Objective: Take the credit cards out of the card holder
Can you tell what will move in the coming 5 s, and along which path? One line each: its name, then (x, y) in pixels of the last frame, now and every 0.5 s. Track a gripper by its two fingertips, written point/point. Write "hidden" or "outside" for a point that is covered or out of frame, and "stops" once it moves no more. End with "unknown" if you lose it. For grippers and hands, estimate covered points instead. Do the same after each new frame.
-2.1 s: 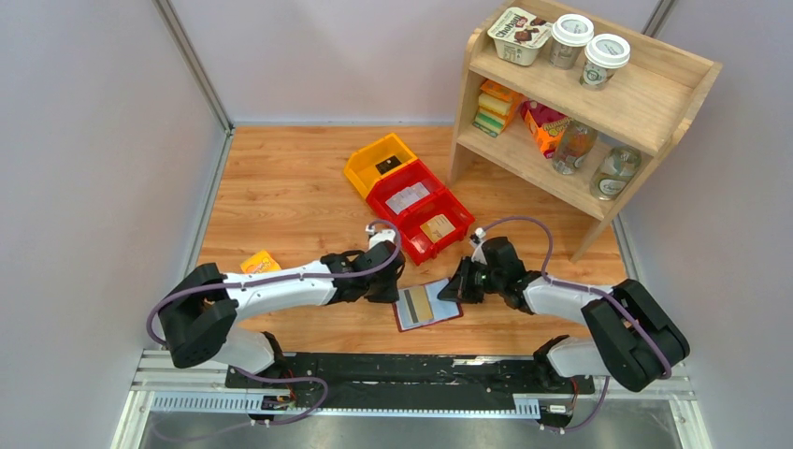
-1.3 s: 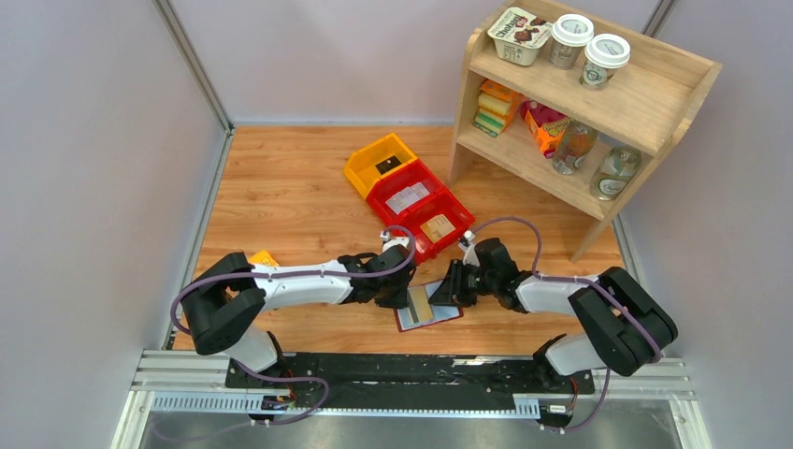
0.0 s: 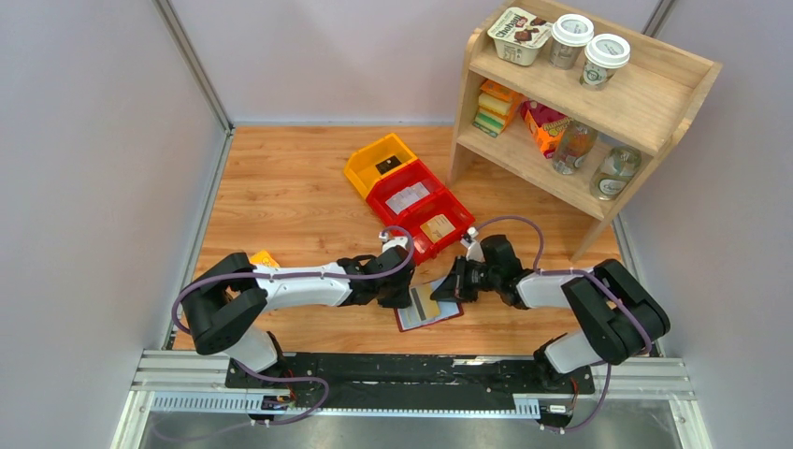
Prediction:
gold card with black stripe: (425, 301) (429, 299) (436, 288) (454, 252) hidden hidden hidden hidden (432, 231) stops
robot's left gripper: (410, 303)/(410, 303) (411, 303)/(411, 303) (413, 303)/(413, 303) (384, 285)/(402, 286) (310, 284)/(339, 278) (307, 297)/(337, 291) (306, 295)/(337, 289) (332, 296)/(360, 292) (370, 307)/(384, 305) (380, 311)/(391, 308) (382, 311)/(393, 309)
robot's right gripper: (431, 295)/(431, 295) (428, 297)/(430, 298) (440, 291)/(440, 291) (458, 251)/(458, 251) (431, 220)/(431, 220) (433, 223)/(433, 223) (418, 238)/(427, 227) (416, 269)/(443, 255) (405, 312)/(432, 298) (402, 314)/(428, 301) (406, 310)/(425, 302)

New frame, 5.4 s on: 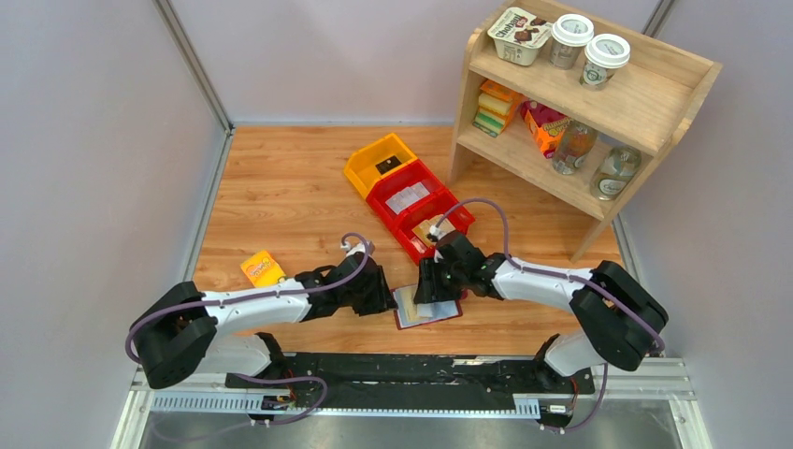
robot's left gripper: (386, 307)/(397, 305) (406, 296)/(412, 295) (412, 302)/(415, 302) (411, 302)/(414, 302) (398, 295)/(402, 294) (401, 303)/(402, 303) (404, 303)/(404, 303) (404, 302)/(404, 302) (410, 300)/(410, 300) stops
robot's right gripper: (415, 301)/(429, 299) (419, 298)/(428, 299) (434, 297)/(444, 298) (455, 279)/(471, 278) (418, 294)/(427, 293) (416, 297)/(422, 298) (419, 297)/(423, 298) (423, 296)/(423, 296) (430, 292)/(430, 292) stops

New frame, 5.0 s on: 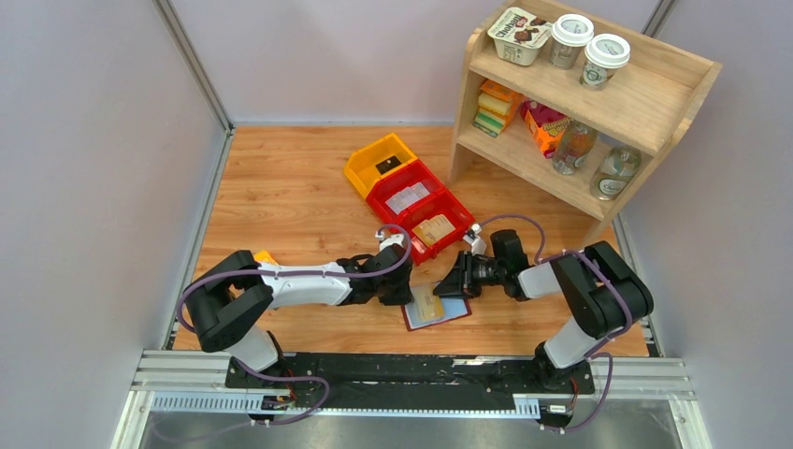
gold credit card: (428, 303) (441, 291) (455, 278) (464, 261) (466, 257) (453, 262) (429, 269) (422, 292) (421, 285) (436, 240) (431, 233)
robot's left gripper: (411, 300)/(411, 300) (412, 300)/(412, 300) (398, 295)/(409, 295) (420, 266)/(435, 265) (452, 269)/(462, 268) (454, 265)/(454, 265) (419, 273)/(419, 273) (414, 297)/(414, 297) (401, 283)/(407, 295) (315, 261)/(343, 266) (314, 279)/(342, 279)
robot's right gripper: (433, 290)/(436, 292) (441, 287)/(441, 287) (462, 265)/(462, 265) (479, 251)/(479, 251) (478, 252)/(478, 252) (474, 256)/(474, 256) (461, 257)/(472, 248) (436, 293)/(437, 280) (429, 287)/(429, 287) (446, 237)/(446, 237) (439, 220)/(439, 220)

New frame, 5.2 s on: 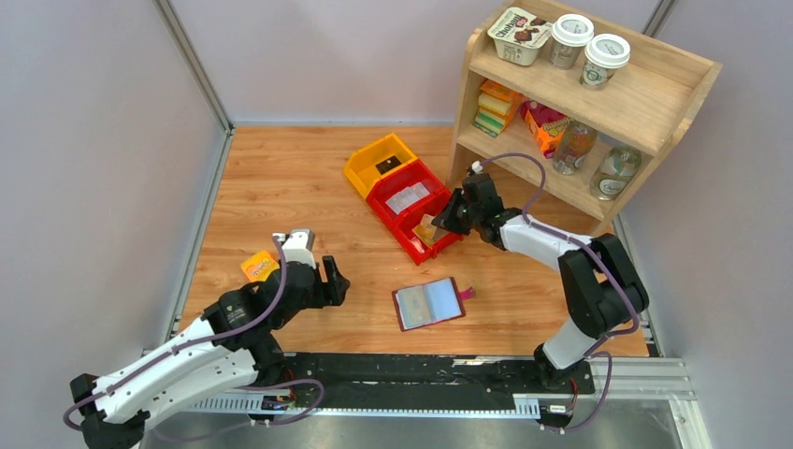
robot's left gripper: (322, 282)/(348, 282) (343, 285)/(367, 285) (349, 297)/(372, 297) (351, 299)/(374, 297) (356, 299)/(379, 298) (360, 300)/(383, 299) (364, 300)/(386, 299) (402, 296)/(409, 296) (414, 304)/(417, 304) (414, 304)/(417, 304) (400, 290)/(406, 290)
robot's right gripper: (434, 221)/(435, 221) (436, 212)/(452, 216) (418, 285)/(444, 277) (420, 301)/(447, 293) (410, 305)/(437, 295) (406, 308)/(432, 298) (415, 301)/(427, 297) (421, 300)/(430, 299) (423, 300)/(433, 298) (458, 281)/(472, 279) (421, 290)/(432, 287)

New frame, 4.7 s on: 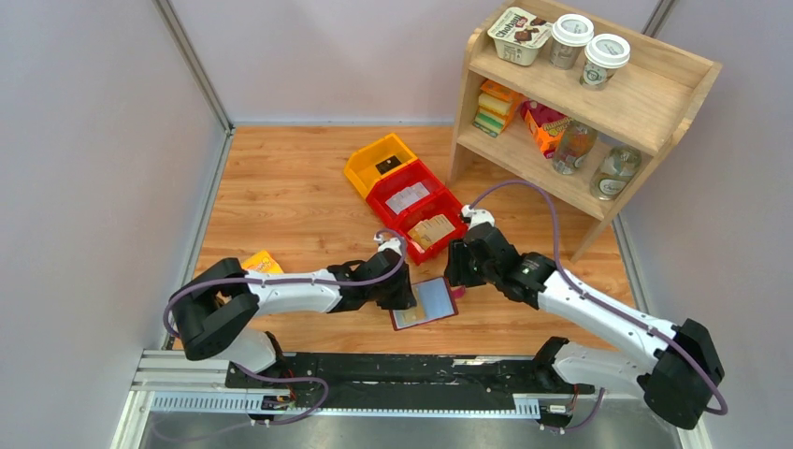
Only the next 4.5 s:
gold credit card: (411, 306) (413, 305) (415, 304) (416, 304) (415, 302) (422, 301) (425, 303) (427, 306) stops
robot's left gripper: (409, 302)/(415, 302) (396, 297)/(397, 297) (400, 307)/(400, 307) (402, 307)/(402, 307) (402, 307)/(402, 307) (407, 306)/(407, 306) (408, 305)/(408, 305) (405, 301)/(407, 301) (426, 299)/(426, 299) (421, 302)/(421, 302)
robot's right gripper: (446, 274)/(461, 272) (416, 294)/(425, 292) (414, 296)/(423, 296) (420, 296)/(422, 296) (417, 292)/(417, 292) (428, 291)/(428, 291) (438, 293)/(438, 293) stops

